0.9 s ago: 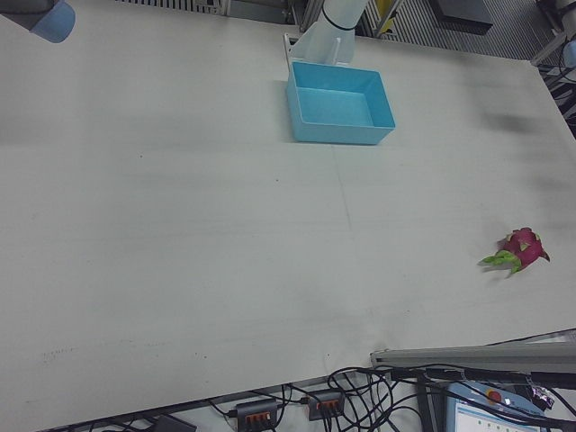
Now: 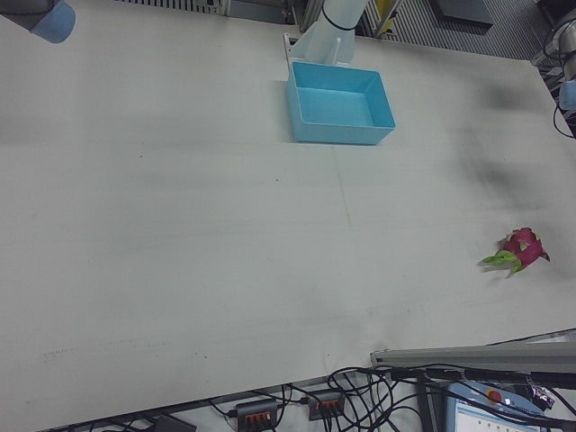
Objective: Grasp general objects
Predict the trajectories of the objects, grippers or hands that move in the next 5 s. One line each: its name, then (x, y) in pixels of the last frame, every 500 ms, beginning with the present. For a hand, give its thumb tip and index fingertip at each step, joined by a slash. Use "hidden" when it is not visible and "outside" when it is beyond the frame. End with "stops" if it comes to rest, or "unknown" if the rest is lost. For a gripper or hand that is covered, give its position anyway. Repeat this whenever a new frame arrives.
robot hand: outside (555, 195)/(572, 249) (542, 201)/(557, 257) (528, 207)/(542, 266) (521, 211)/(535, 269) (516, 213)/(531, 270) (512, 216)/(527, 271) (508, 216)/(523, 268) (505, 214)/(520, 263) (502, 212)/(518, 261) (503, 212)/(514, 256)

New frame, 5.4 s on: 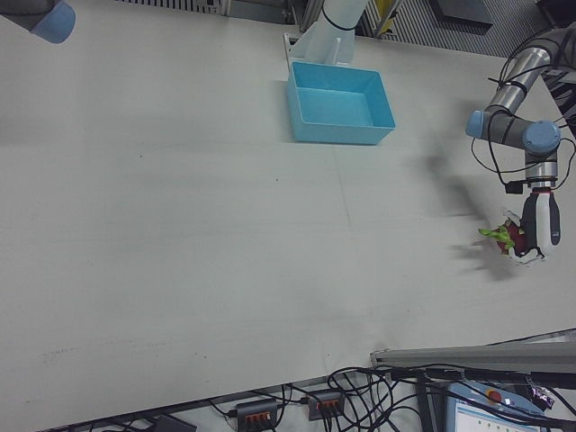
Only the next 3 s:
pink dragon fruit: (511, 239) (461, 175) (412, 112) (380, 69) (376, 58) (361, 64) (335, 88)
robot hand: (504, 212)/(510, 252) (449, 156)/(454, 184) (395, 100)/(397, 115) (360, 63)/(361, 69) (357, 53)/(356, 57) (356, 51)/(351, 60) (357, 58)/(344, 80)

